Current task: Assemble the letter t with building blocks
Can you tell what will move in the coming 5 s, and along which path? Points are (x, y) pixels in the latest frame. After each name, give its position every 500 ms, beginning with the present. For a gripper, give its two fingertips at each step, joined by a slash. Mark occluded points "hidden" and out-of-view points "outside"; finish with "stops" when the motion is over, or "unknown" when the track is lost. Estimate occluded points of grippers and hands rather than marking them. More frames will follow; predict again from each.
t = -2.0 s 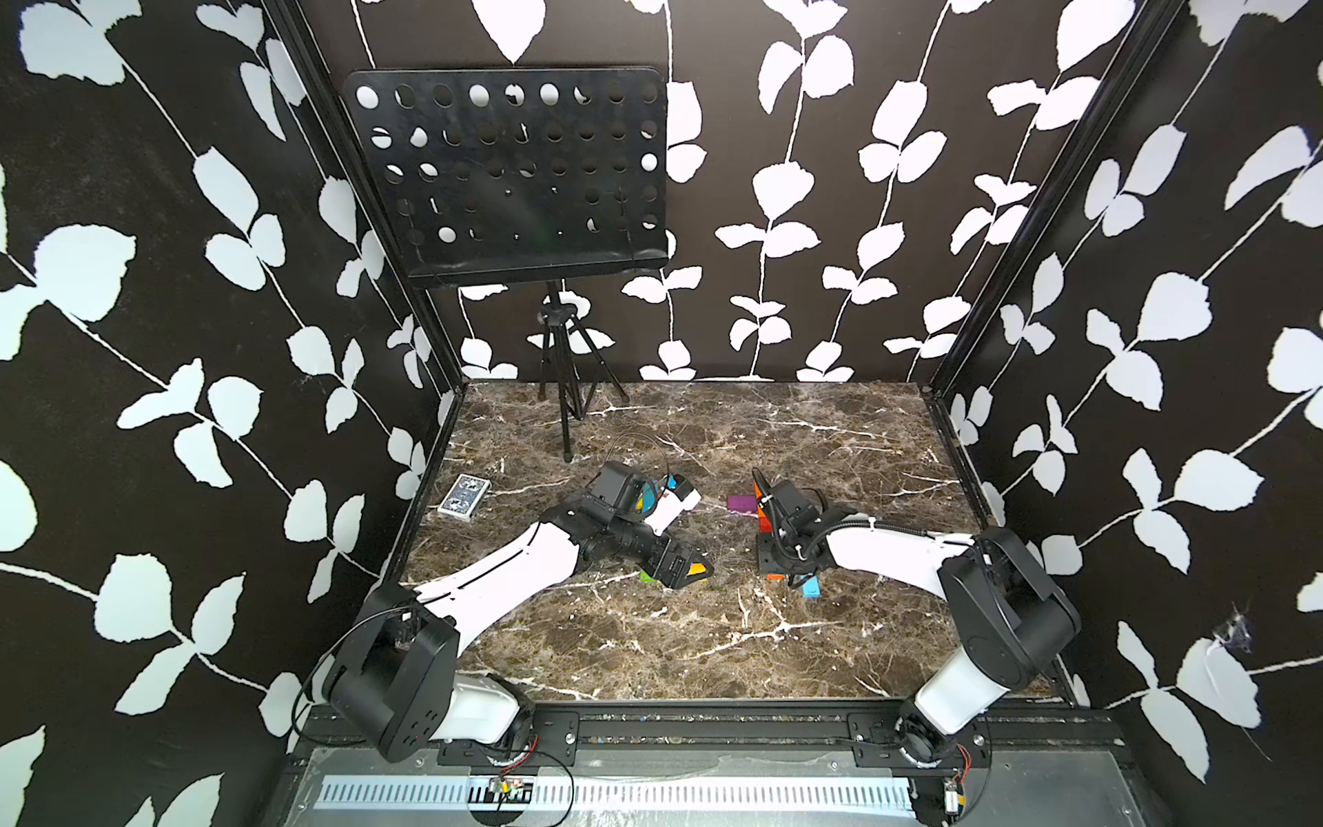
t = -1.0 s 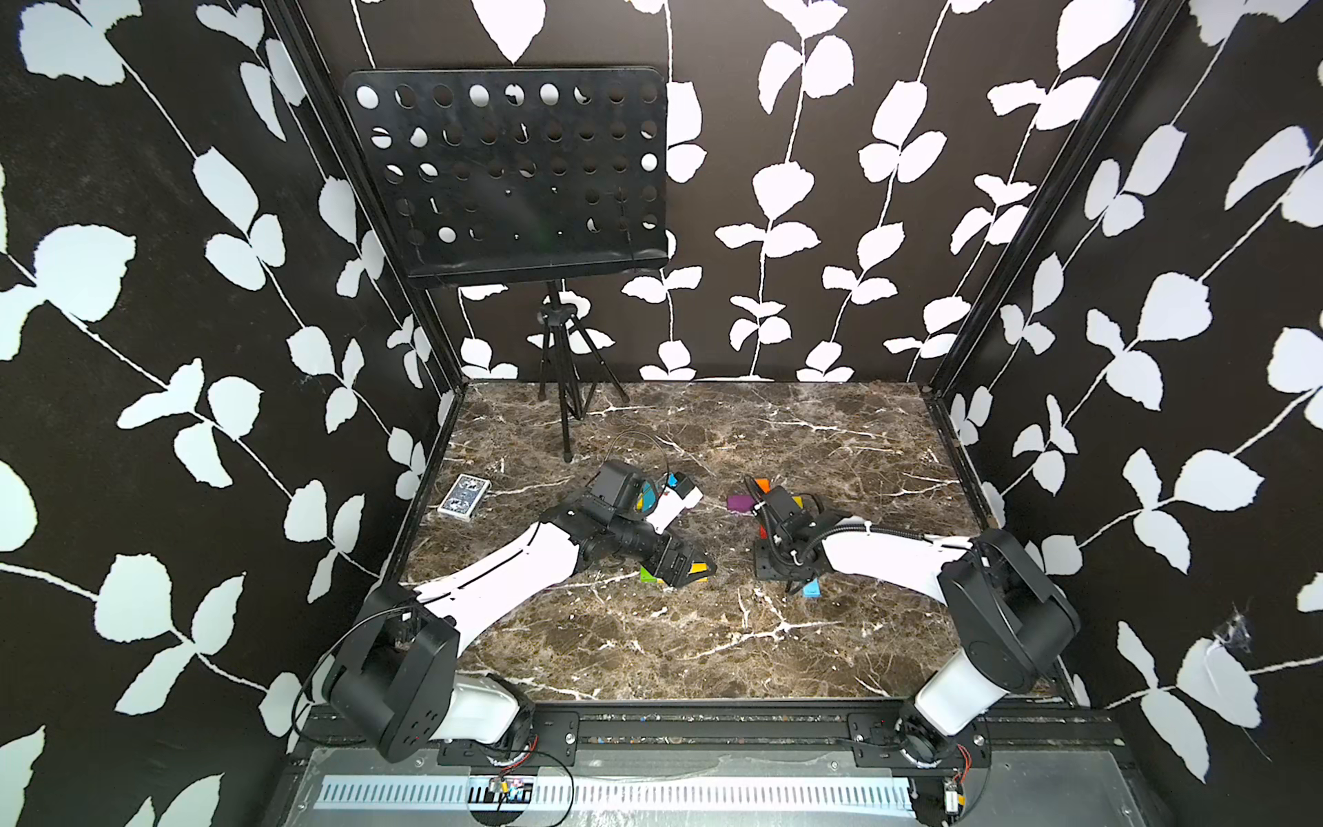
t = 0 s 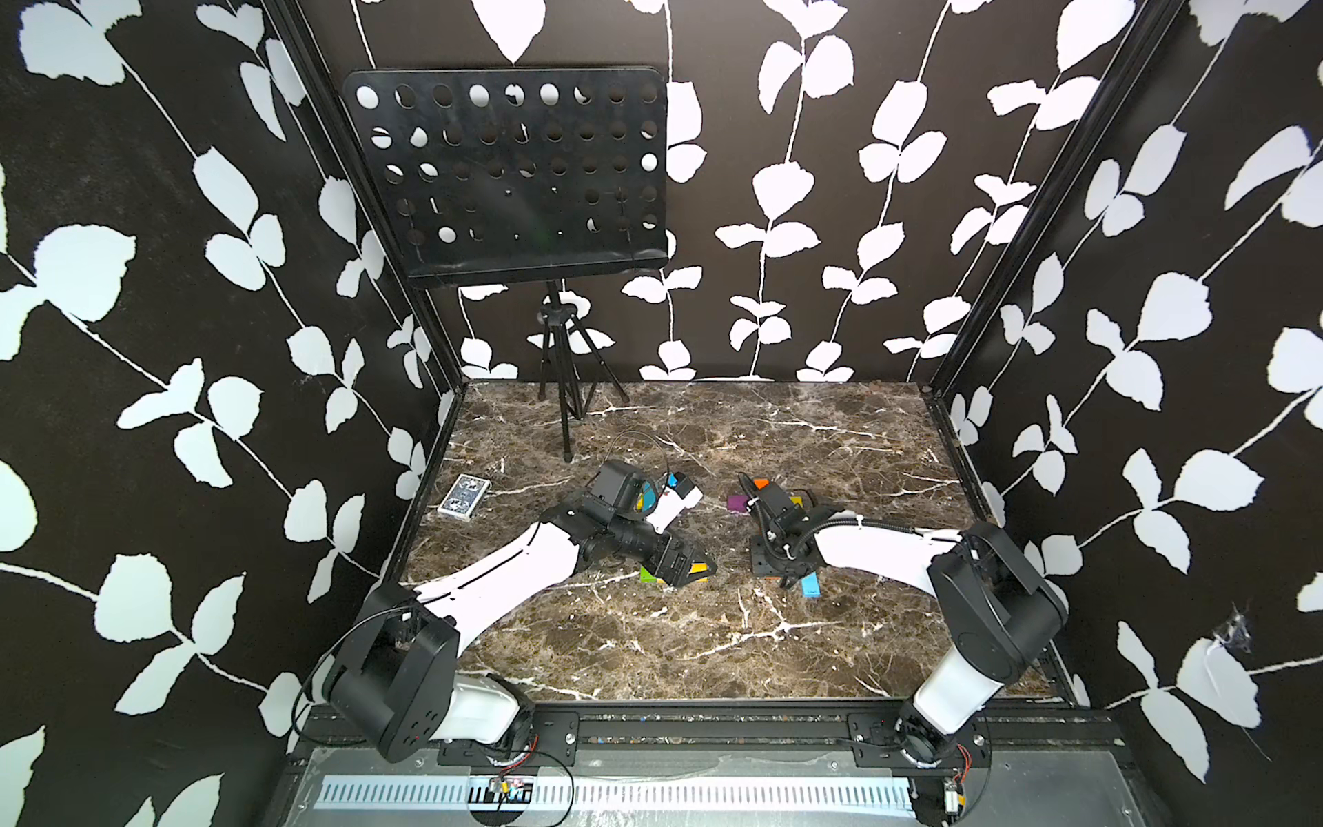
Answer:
light blue block: (810, 575) (812, 575) (812, 575) (812, 575) (812, 575) hidden hidden hidden (815, 568) (820, 534) (823, 522)
robot's left gripper: (685, 546)/(713, 567) (685, 543)/(714, 564) (684, 539)/(715, 558) (712, 545)/(739, 575) (730, 580)/(749, 630) (725, 574)/(743, 627) (725, 571)/(744, 624) (726, 568)/(746, 620) (723, 567)/(744, 619) (716, 560)/(739, 612) (704, 552)/(729, 604)
robot's right gripper: (753, 562)/(774, 563) (751, 564)/(792, 563) (748, 531)/(796, 523) (798, 589)/(843, 584) (792, 588)/(834, 585) (798, 583)/(830, 581) (797, 572)/(821, 570) (799, 573)/(815, 571) (799, 571)/(812, 569) (800, 525)/(812, 521) (815, 529)/(824, 521)

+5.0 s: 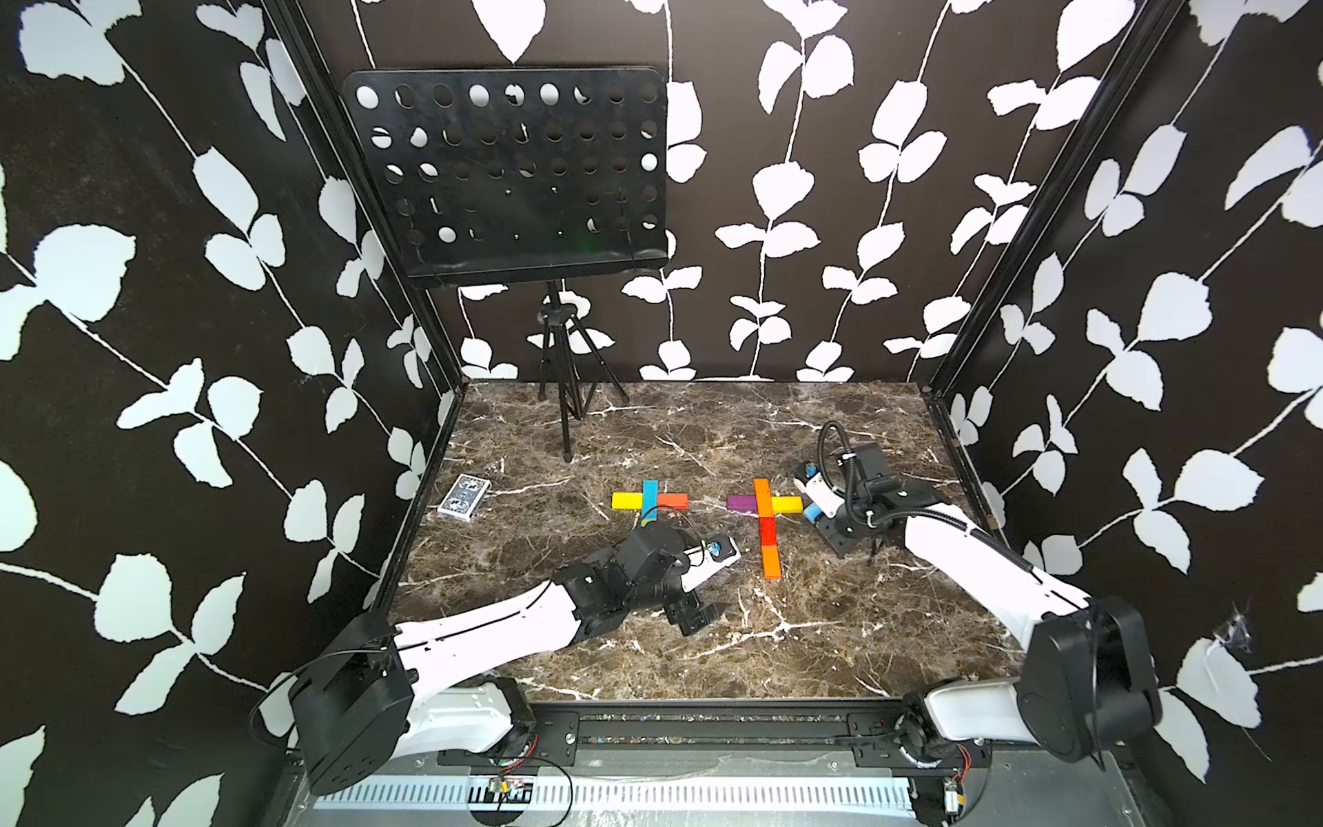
light blue block: (823, 521) (818, 538) (814, 555) (806, 562) stops
robot's right gripper: (815, 529)/(824, 520) (812, 554)/(812, 542) (811, 567)/(809, 555) (804, 570)/(802, 558) (803, 574)/(801, 563) (803, 576)/(801, 564) (801, 578)/(799, 566) (800, 579)/(798, 567) (799, 578)/(797, 567) (803, 590)/(798, 544) (819, 514)/(864, 488)

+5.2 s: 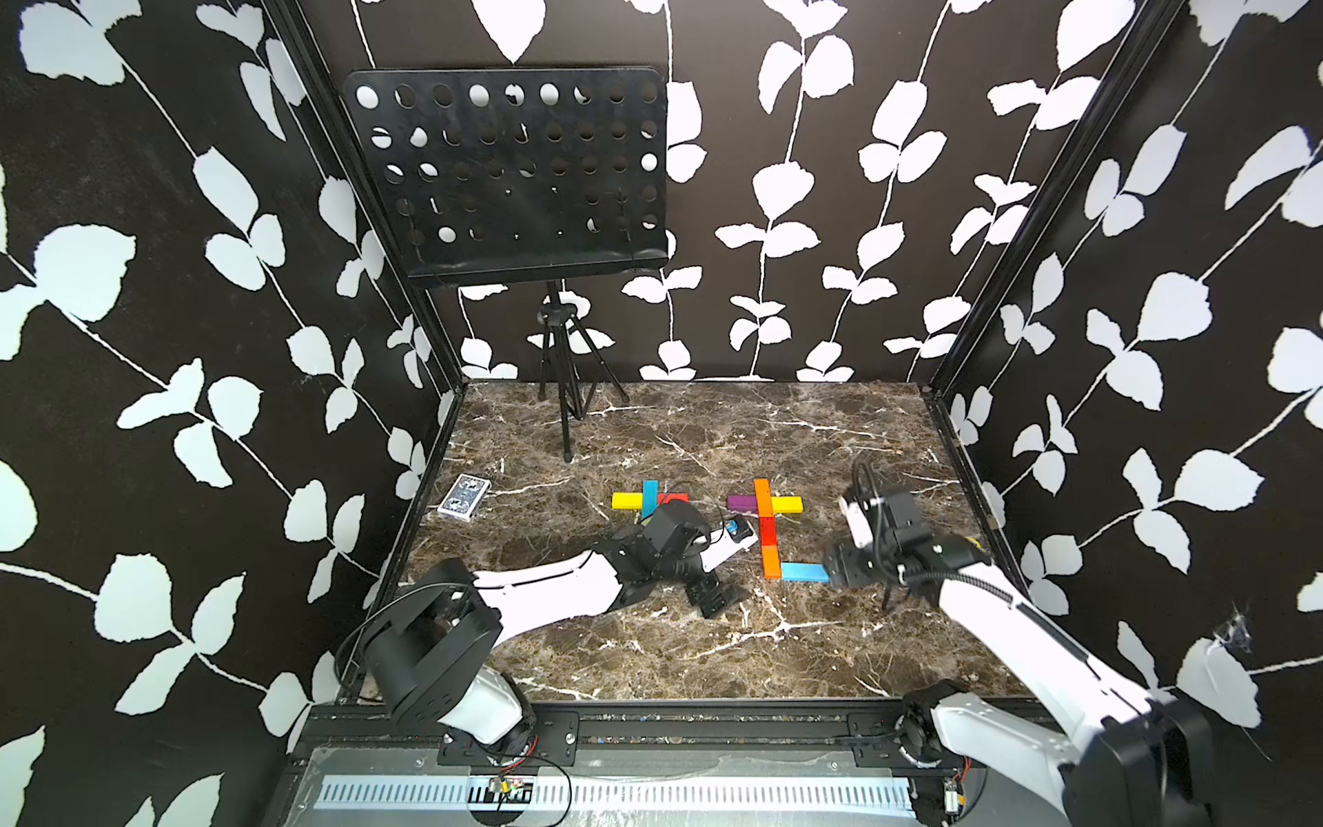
robot's left gripper: (725, 547)/(749, 594) (739, 551)/(764, 593) (736, 551)/(762, 593) (736, 551)/(762, 593) (736, 553)/(762, 595) (736, 554)/(762, 596) (735, 552)/(761, 594) (621, 459)/(669, 483) (530, 506)/(579, 518) (526, 495)/(574, 504) (513, 493)/(561, 496)
robot's right gripper: (821, 558)/(866, 550) (839, 569)/(871, 574) (836, 571)/(857, 574) (829, 563)/(849, 567) (827, 563)/(850, 566) (827, 562)/(851, 566) (838, 542)/(867, 547) (828, 513)/(879, 517) (870, 511)/(920, 526) (869, 519)/(919, 528) (848, 496)/(895, 497)

